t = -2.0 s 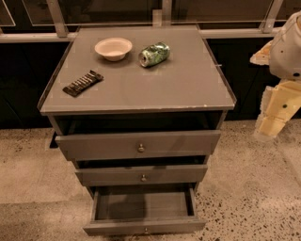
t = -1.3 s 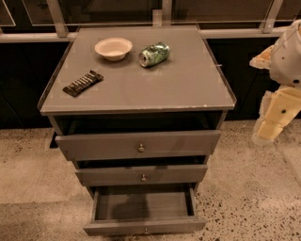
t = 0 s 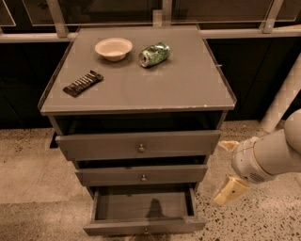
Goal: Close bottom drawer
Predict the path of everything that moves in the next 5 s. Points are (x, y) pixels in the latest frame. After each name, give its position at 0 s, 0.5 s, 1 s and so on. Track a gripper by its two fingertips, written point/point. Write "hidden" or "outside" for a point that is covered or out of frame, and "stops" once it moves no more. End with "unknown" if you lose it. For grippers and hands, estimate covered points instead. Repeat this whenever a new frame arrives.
robot gripper with yellow fingers: (219, 144)/(215, 203) (214, 156)/(212, 190) (212, 165)/(210, 181) (206, 174)/(206, 181) (193, 184)/(193, 189) (183, 194)/(182, 197) (176, 205)/(176, 208) (177, 209)/(176, 212) (176, 220)/(175, 224) (175, 231)/(174, 234) outside

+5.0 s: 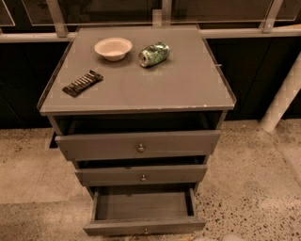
gray wooden drawer with knob: (145, 210) (145, 210) (145, 210) (145, 207) (144, 204) (144, 200) (144, 194) (144, 193) (144, 190) stops
robot gripper with yellow fingers: outside outside (175, 232)/(175, 234) (178, 225)/(177, 228) (178, 220)/(178, 222) (180, 213)/(179, 215) (182, 203)/(181, 205) (180, 201)/(179, 203) (179, 198)/(178, 200) (178, 195)/(178, 197) (178, 193)/(177, 196)

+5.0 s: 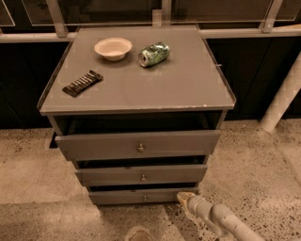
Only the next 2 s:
robot gripper with yellow fingers: (178, 193)/(177, 196) (184, 197)/(183, 200) (191, 205)/(190, 209) stops

